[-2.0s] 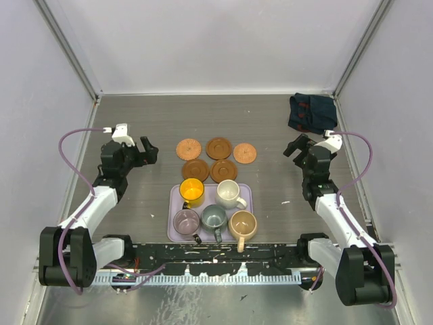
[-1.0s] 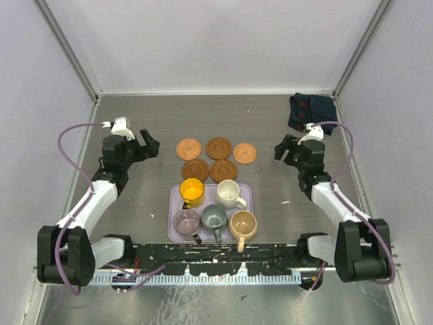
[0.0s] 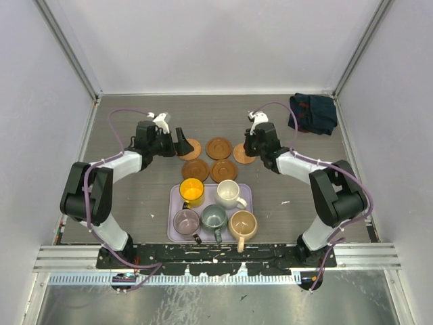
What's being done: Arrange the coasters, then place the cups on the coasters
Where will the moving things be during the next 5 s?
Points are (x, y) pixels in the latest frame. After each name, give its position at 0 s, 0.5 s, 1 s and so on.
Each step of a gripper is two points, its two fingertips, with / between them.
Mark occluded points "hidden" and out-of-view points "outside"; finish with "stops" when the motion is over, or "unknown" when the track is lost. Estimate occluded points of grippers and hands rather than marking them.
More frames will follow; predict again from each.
light woven coaster: (189, 149) (189, 149) (192, 143) (189, 133) (182, 133) (178, 133) stops
light woven coaster: (245, 153) (244, 152) (242, 143) (248, 131) stops
dark wooden coaster: (219, 148) (219, 148) (219, 148) (219, 148) (219, 148) (218, 148) (218, 149) (214, 140) (220, 131) (221, 130) (214, 134)
robot's left gripper: (177, 149)/(193, 148) (187, 151)/(193, 151) (189, 146)/(194, 145) (184, 135)/(190, 134) (177, 135)/(189, 132) (175, 135)/(190, 132) (176, 151)/(183, 149) (176, 154)/(178, 153) (175, 154)/(181, 153) (181, 158)/(195, 158) (179, 159)/(193, 159)
robot's right gripper: (244, 146)/(246, 146) (241, 156)/(243, 155) (238, 144)/(240, 143) (246, 130)/(247, 130) (243, 130)/(248, 130) (223, 134)/(227, 133) (220, 149)/(222, 148) (212, 136)/(214, 135) (219, 128)/(221, 127) (217, 130)/(221, 129) (211, 134)/(213, 133)

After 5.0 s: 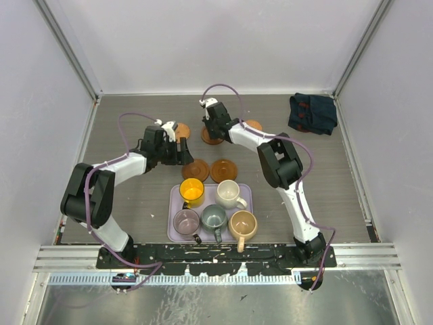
dark wooden coaster: (196, 170) (196, 170) (196, 170) (196, 170) (194, 170) (188, 168) (175, 166) (159, 159) (147, 146) (143, 142) (143, 141)
dark wooden coaster: (223, 171) (223, 171) (223, 171) (224, 171) (224, 171) (225, 171) (246, 161) (264, 150) (280, 136) (278, 131) (271, 129)
robot's left gripper: (178, 159)/(193, 159) (180, 164)/(193, 164) (185, 166)/(199, 170) (191, 169)/(198, 170) (191, 170)/(194, 170) (184, 167)/(187, 168) (171, 165)/(173, 165) (155, 158)/(158, 158) (143, 146)/(145, 145) (141, 141)/(146, 139) (142, 139)/(147, 136)
robot's right gripper: (210, 134)/(213, 133) (211, 134)/(215, 133) (220, 140)/(227, 137) (222, 163)/(223, 163) (219, 169)/(221, 169) (227, 170)/(229, 169) (248, 159)/(250, 159) (266, 148)/(268, 148) (283, 131)/(284, 132) (279, 130)/(280, 130) (268, 127)/(269, 127)

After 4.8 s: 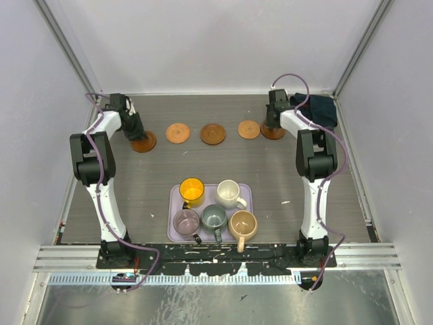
dark wooden coaster: (143, 142) (143, 140) (143, 137) (143, 135) (143, 135) (143, 135) (144, 133) stops
robot's left gripper: (142, 140)/(147, 137) (142, 138)/(148, 135) (142, 135)/(149, 132) (143, 133)/(150, 130) (144, 133)/(152, 129) (144, 132)/(153, 128) (146, 130)/(156, 125) (149, 129)/(158, 125) stops

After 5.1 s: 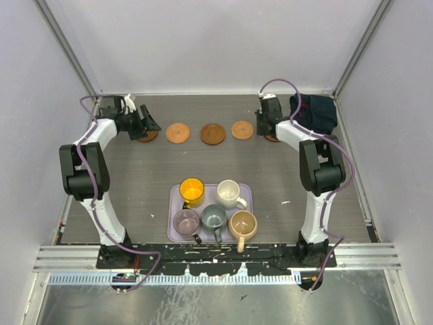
robot's left gripper: (149, 135)/(161, 128) (148, 149)/(160, 142) (148, 150)/(160, 143) (148, 151)/(160, 144) (148, 151)/(160, 144) (148, 151)/(160, 145) (148, 151)/(160, 145) (148, 151)/(160, 145) (148, 152)/(160, 146) (147, 150)/(159, 143) (149, 150)/(165, 146)
robot's right gripper: (259, 131)/(261, 131) (229, 132)/(231, 132) (219, 140)/(221, 139) (235, 125)/(236, 125) (244, 129)/(246, 129) (245, 130)/(246, 129) (246, 130)/(248, 130) (246, 131)/(248, 130) (247, 129)/(249, 129) (250, 116)/(253, 116) (267, 129)/(273, 131)

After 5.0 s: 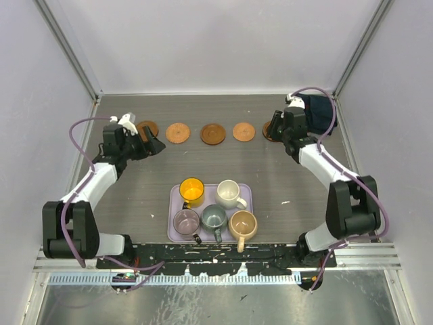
white cup: (229, 194) (229, 194) (229, 194) (229, 194) (229, 194) (229, 194) (229, 190) (229, 189) (231, 174) (241, 143) (263, 126)
robot's left gripper: (149, 150)/(164, 145) (159, 161)/(177, 159) (159, 171)/(177, 171) (160, 177)/(179, 176) (163, 178)/(181, 178) (164, 181)/(183, 181) stops
robot's right gripper: (267, 129)/(273, 131) (258, 152)/(267, 151) (244, 187)/(256, 183) (242, 199)/(254, 194) (237, 204)/(248, 198) (234, 208)/(245, 202) (236, 206)/(240, 204) (237, 204)/(240, 202) (237, 187)/(241, 185) (246, 156)/(250, 155) (272, 134)/(276, 133)

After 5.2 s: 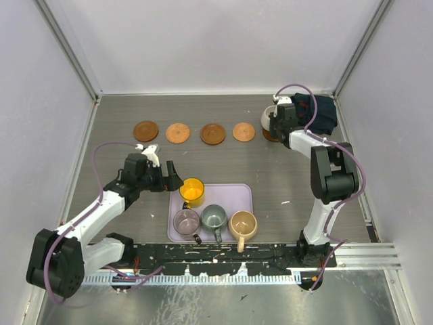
robot's left gripper: (163, 183)/(183, 182) (163, 183)/(183, 182) (163, 182)/(183, 182) (163, 182)/(182, 182) (162, 182)/(182, 182) (162, 182)/(182, 182) (162, 182)/(182, 182) (162, 182)/(182, 182) (162, 181)/(182, 181) (168, 184)/(187, 187) (171, 193)/(190, 197)
robot's right gripper: (271, 131)/(275, 131) (272, 131)/(276, 131) (275, 134)/(279, 134) (277, 134)/(281, 134) (277, 134)/(281, 134) (276, 136)/(280, 136) (274, 134)/(282, 134) (274, 131)/(284, 131) (277, 125)/(289, 125) (247, 164)/(258, 161) (243, 188)/(258, 183)

